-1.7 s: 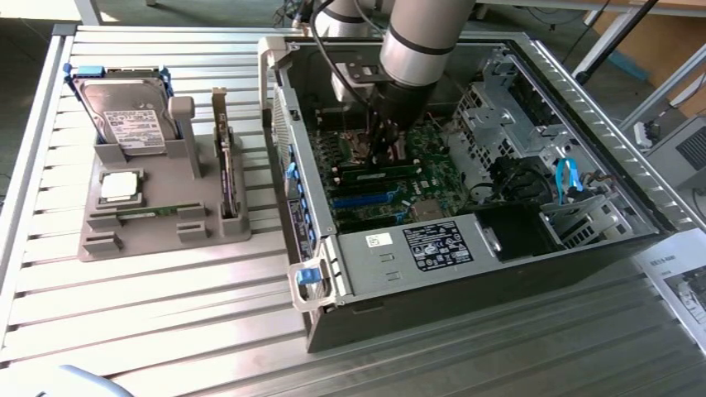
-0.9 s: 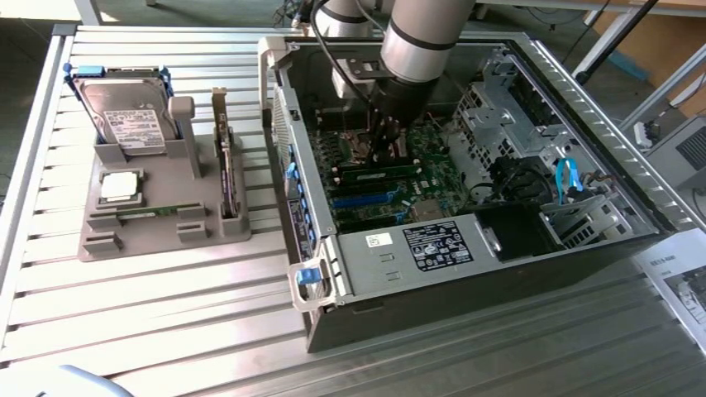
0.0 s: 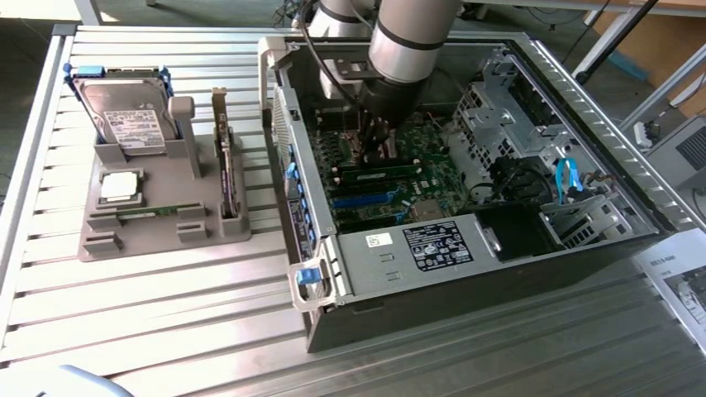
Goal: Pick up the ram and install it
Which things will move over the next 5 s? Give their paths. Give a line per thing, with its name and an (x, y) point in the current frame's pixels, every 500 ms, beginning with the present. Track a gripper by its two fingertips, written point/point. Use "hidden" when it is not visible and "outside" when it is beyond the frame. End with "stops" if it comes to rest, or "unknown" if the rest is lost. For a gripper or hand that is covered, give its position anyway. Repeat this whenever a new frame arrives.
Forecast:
black robot gripper: (364, 163)/(363, 159) (356, 164)/(355, 159) (350, 164)/(349, 160) (348, 164)/(347, 159) (345, 164)/(344, 159) (345, 166)/(344, 161) stops

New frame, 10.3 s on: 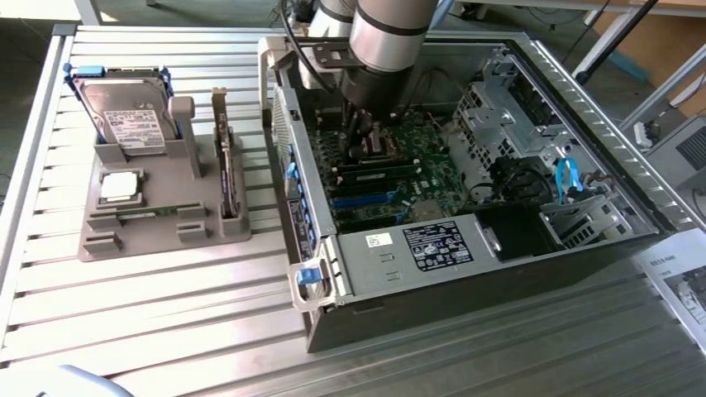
black robot gripper: (346, 159)/(345, 154) (347, 157)/(346, 152) (348, 154)/(347, 150) (353, 154)/(352, 150) (357, 154)/(356, 150) (363, 154)/(362, 150) (375, 153)/(374, 148) (385, 151)/(384, 147) (395, 150)/(394, 146) (400, 150)/(399, 145) (403, 148)/(402, 144)

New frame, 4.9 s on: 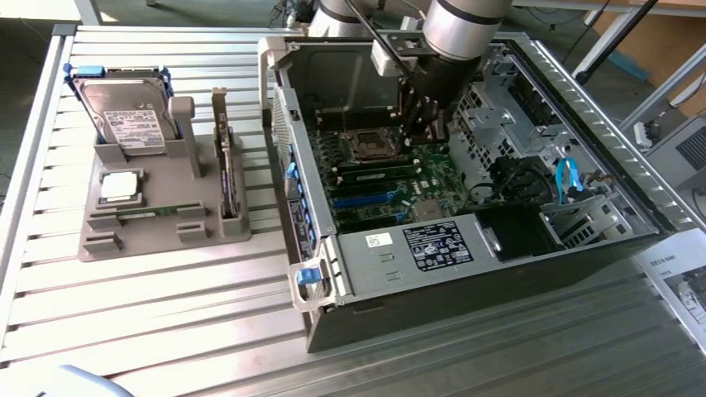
black robot gripper: (403, 149)/(402, 144) (403, 147)/(402, 142) (405, 143)/(404, 139) (408, 138)/(407, 133) (410, 132)/(409, 128) (413, 127)/(412, 122) (415, 123)/(414, 118) (417, 119)/(416, 115) (418, 116)/(417, 111) stops

